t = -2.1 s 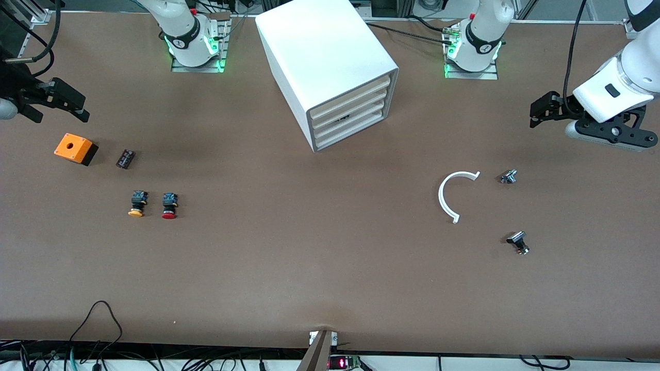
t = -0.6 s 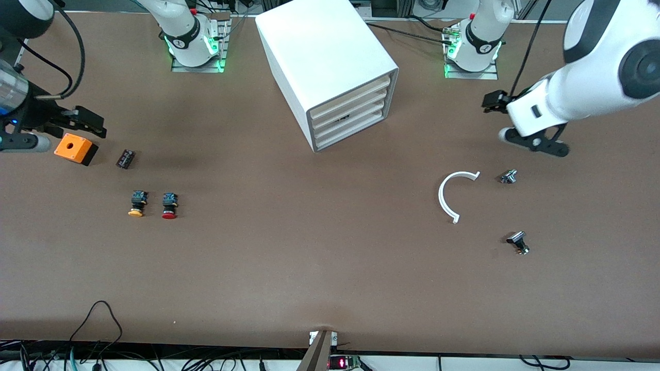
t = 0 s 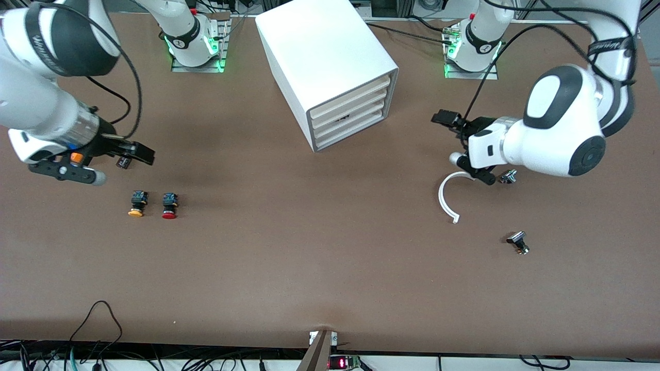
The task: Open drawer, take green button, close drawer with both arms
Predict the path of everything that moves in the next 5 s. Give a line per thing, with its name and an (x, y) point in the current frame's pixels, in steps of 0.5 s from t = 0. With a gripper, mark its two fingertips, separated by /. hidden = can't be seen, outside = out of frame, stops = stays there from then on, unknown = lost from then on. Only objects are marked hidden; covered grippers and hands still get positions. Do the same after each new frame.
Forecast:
white drawer: (335, 103) (335, 103) (335, 103) (335, 103) (335, 103) (335, 103) (336, 104) (344, 115) (358, 135) (362, 141) (362, 141)
green button: hidden hidden hidden hidden hidden hidden hidden (347, 133) (362, 159) (364, 166) (364, 166)
robot's left gripper: (433, 118)/(456, 133) (396, 129)/(408, 147) (374, 118)/(382, 134) (368, 112)/(371, 125) (362, 109)/(364, 116) (357, 108)/(359, 114) (357, 111)/(358, 113) (370, 132)/(371, 134) (386, 156)/(387, 159) (391, 164)/(395, 174) (411, 164)/(421, 181)
robot's right gripper: (116, 154)/(151, 162) (158, 159)/(191, 172) (197, 162)/(227, 178) (219, 160)/(247, 179) (235, 161)/(262, 182) (255, 164)/(279, 187) (275, 165)/(297, 189) (298, 166)/(317, 191) (329, 157)/(346, 182) (353, 153)/(367, 176) (358, 155)/(372, 177)

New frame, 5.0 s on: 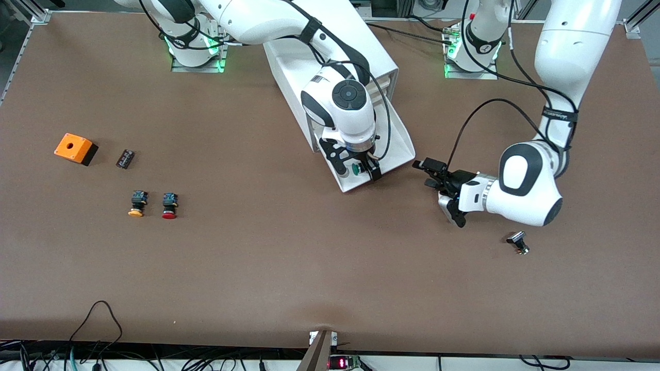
white drawer: (362, 141) (362, 141) (362, 141) (362, 141) (362, 141) (362, 141) (362, 141) (360, 139) (351, 126) (339, 108) (335, 103)
green button: (364, 166) (364, 166) (362, 168) (354, 171) (314, 182) (252, 205) (216, 214) (203, 212) (204, 208) stops
robot's left gripper: (414, 164)/(425, 180) (440, 161)/(461, 174) (470, 165)/(502, 177) (473, 177)/(508, 185) (446, 199)/(480, 197) (408, 201)/(436, 192) (382, 188)/(406, 175) (373, 180)/(396, 167) (361, 166)/(385, 155) (348, 145)/(372, 136) (342, 136)/(366, 127)
robot's right gripper: (358, 155)/(373, 177) (364, 158)/(376, 175) (366, 163)/(372, 172) (354, 166)/(361, 176) (312, 177)/(324, 184) (249, 192)/(264, 194) (209, 202)/(223, 201) (198, 204)/(210, 202) (200, 202)/(212, 202) (194, 202)/(214, 204) (159, 205)/(188, 206)

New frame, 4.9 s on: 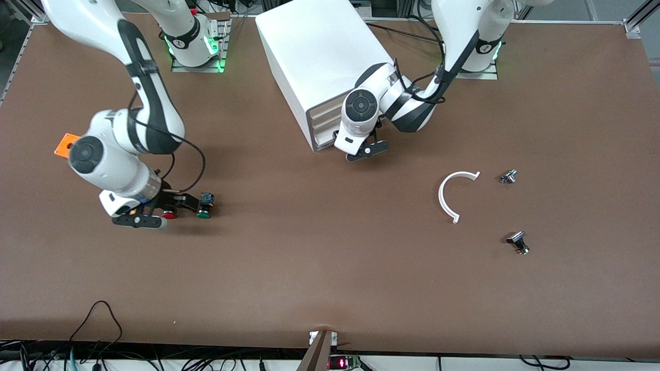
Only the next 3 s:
robot's left gripper: (343, 138)/(368, 129) (340, 132)/(364, 124) (343, 138)/(368, 130) (398, 162)/(430, 158) (484, 168)/(524, 174) (541, 137)/(581, 141) (544, 126)/(586, 129)
robot's right gripper: (165, 207)/(193, 209) (126, 188)/(160, 187) (86, 157)/(124, 156) (68, 133)/(108, 133) (65, 128)/(105, 129) (65, 126)/(105, 128) (60, 125)/(101, 127)

